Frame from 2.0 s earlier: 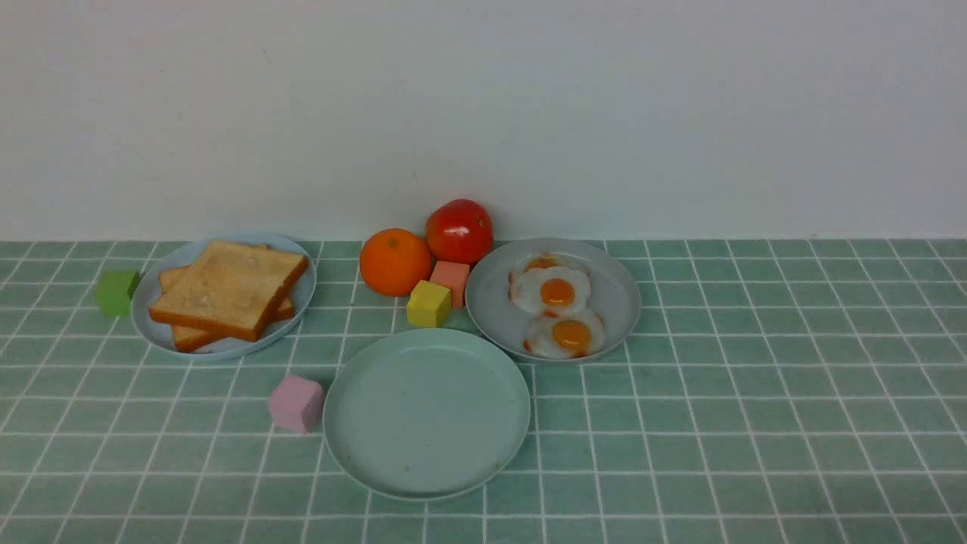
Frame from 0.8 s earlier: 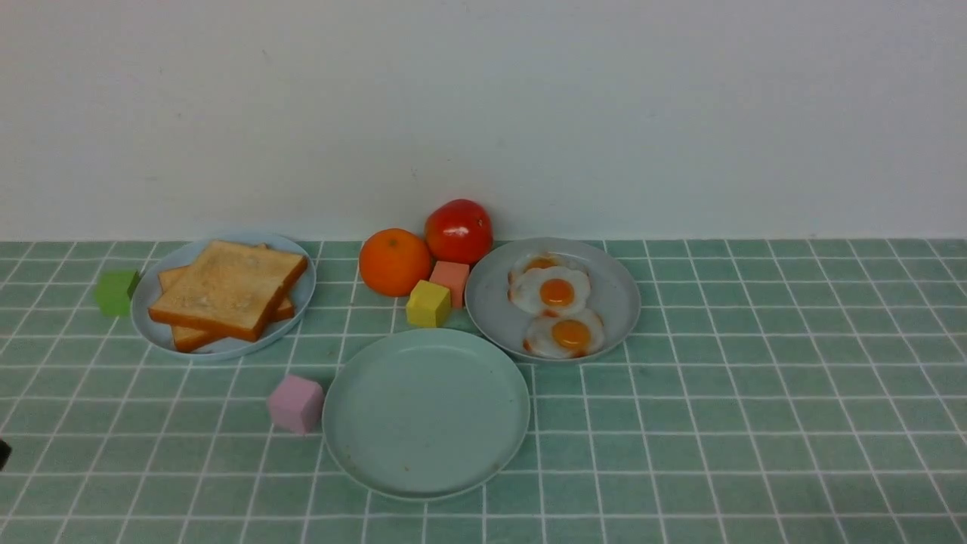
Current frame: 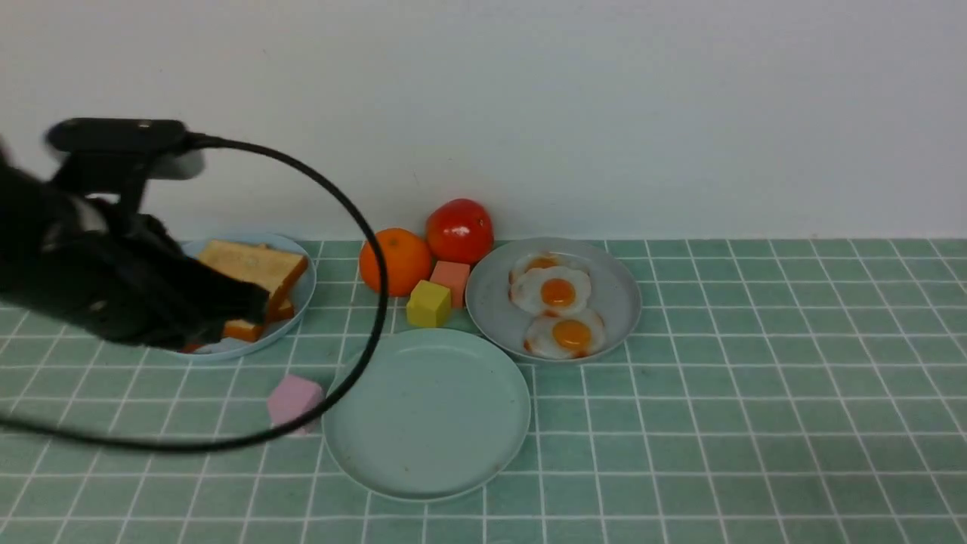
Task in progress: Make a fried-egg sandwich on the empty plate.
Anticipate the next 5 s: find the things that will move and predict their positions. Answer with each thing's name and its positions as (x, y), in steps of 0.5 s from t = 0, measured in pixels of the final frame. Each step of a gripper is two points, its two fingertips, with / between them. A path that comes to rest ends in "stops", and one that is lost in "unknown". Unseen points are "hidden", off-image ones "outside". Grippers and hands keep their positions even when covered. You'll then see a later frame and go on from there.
toast slice: (230, 289) (230, 289) (225, 292) (240, 301) (315, 347) (390, 394) (421, 414) stops
robot's left gripper: (216, 326)/(216, 326) (240, 255)/(244, 256) (258, 271)/(302, 284) (271, 288)/(279, 290) (257, 234)/(261, 235) (476, 389)/(479, 392) (459, 389)/(477, 413) (446, 265)/(474, 278) (108, 361)/(108, 361) (75, 365)/(75, 365) (142, 359)/(142, 359)
robot's right gripper: outside outside outside outside outside outside outside (840, 361)/(886, 360) (664, 286)/(694, 294) (583, 273)/(615, 285) (568, 277)/(597, 290)

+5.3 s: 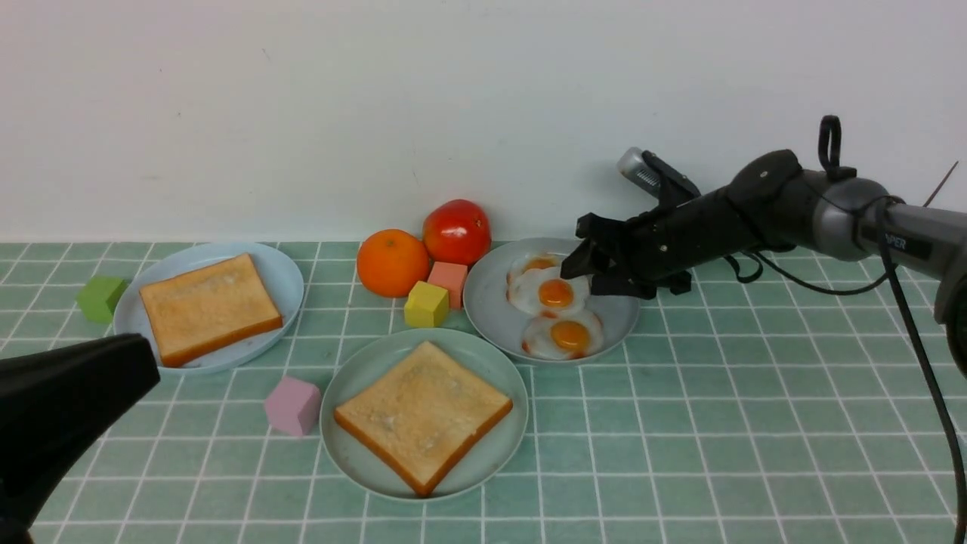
fried egg: (550, 292) (547, 293) (535, 261) (480, 299) (415, 398) (422, 416) stops
robot's left gripper: (143, 358)/(143, 358) (143, 358)/(143, 358) (125, 389)/(125, 389) (69, 423)/(69, 423) (65, 420)/(66, 420) (70, 415)/(73, 415) (223, 416)/(223, 416) (226, 320)/(226, 320) (167, 312)/(196, 331) (167, 319)/(198, 348) (183, 343)/(185, 344)
robot's right gripper: (565, 272)/(593, 287) (571, 280)/(583, 287) (575, 237)/(580, 240) (465, 283)/(472, 285) (434, 353)/(441, 356) (441, 383)/(475, 397) (631, 288)/(644, 285) (860, 311)/(862, 310) (895, 361)/(897, 360) (892, 363)/(895, 361) (882, 386)/(885, 385)

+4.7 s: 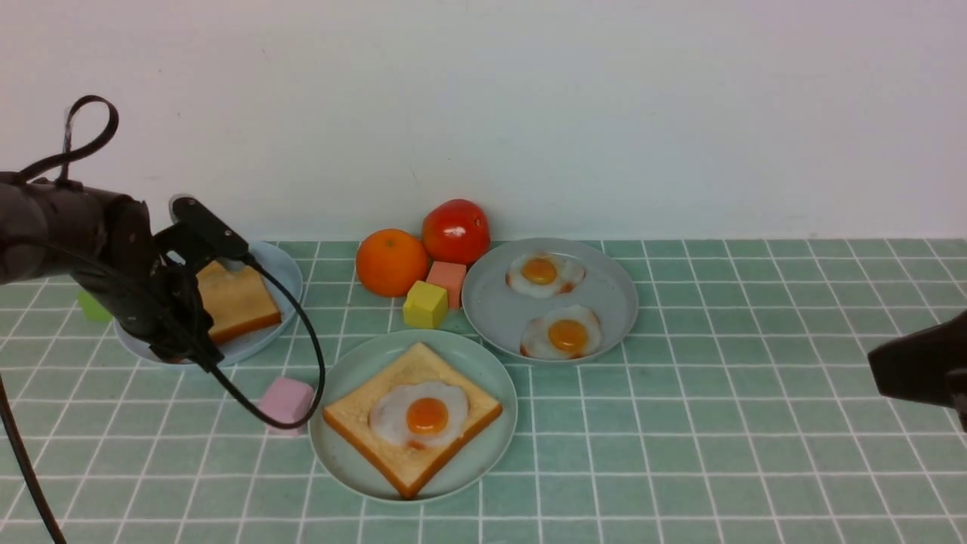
toast slice: (210, 307) (212, 301) (331, 316) (416, 394) (416, 400) (416, 410) stops
robot's left gripper: (173, 333)/(193, 352) (193, 326)/(195, 328) (323, 339)/(325, 340) (417, 420)/(418, 421) (422, 429)/(425, 431) (409, 421)/(435, 443) (409, 313)/(410, 314) (211, 433)/(211, 433) (202, 506)/(202, 506) (204, 523)/(204, 523) (204, 523)/(204, 523)
robot's right gripper: (882, 370)/(885, 368) (883, 395)/(887, 393) (890, 394)/(895, 390) (893, 398)/(900, 394) (892, 403)/(899, 399) (886, 409)/(894, 404) (937, 403)/(945, 397) outside outside outside outside

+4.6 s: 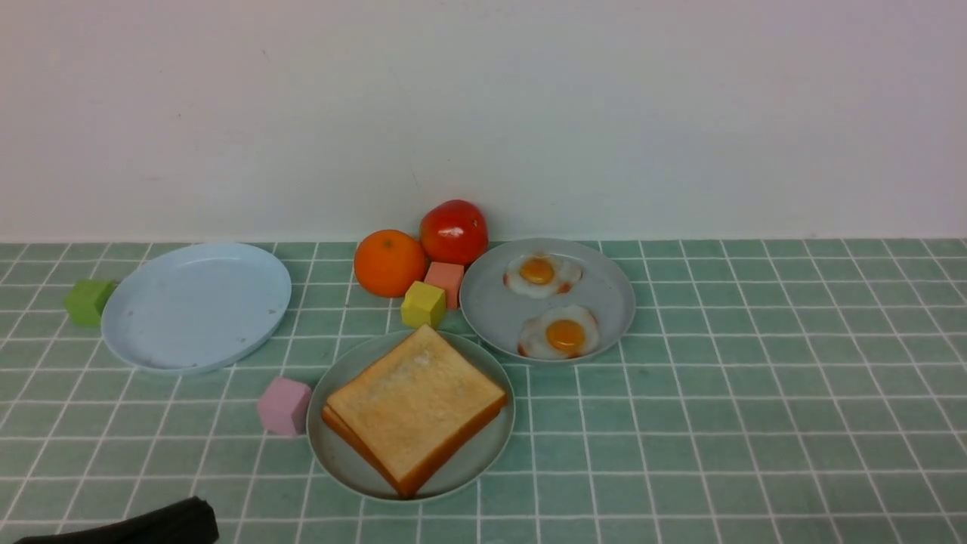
robot's left gripper: (204, 523)/(204, 523) (204, 523)/(204, 523) (204, 523)/(204, 524) (203, 523)/(205, 524) (202, 522)/(206, 525) (14, 462)/(14, 462) outside stops

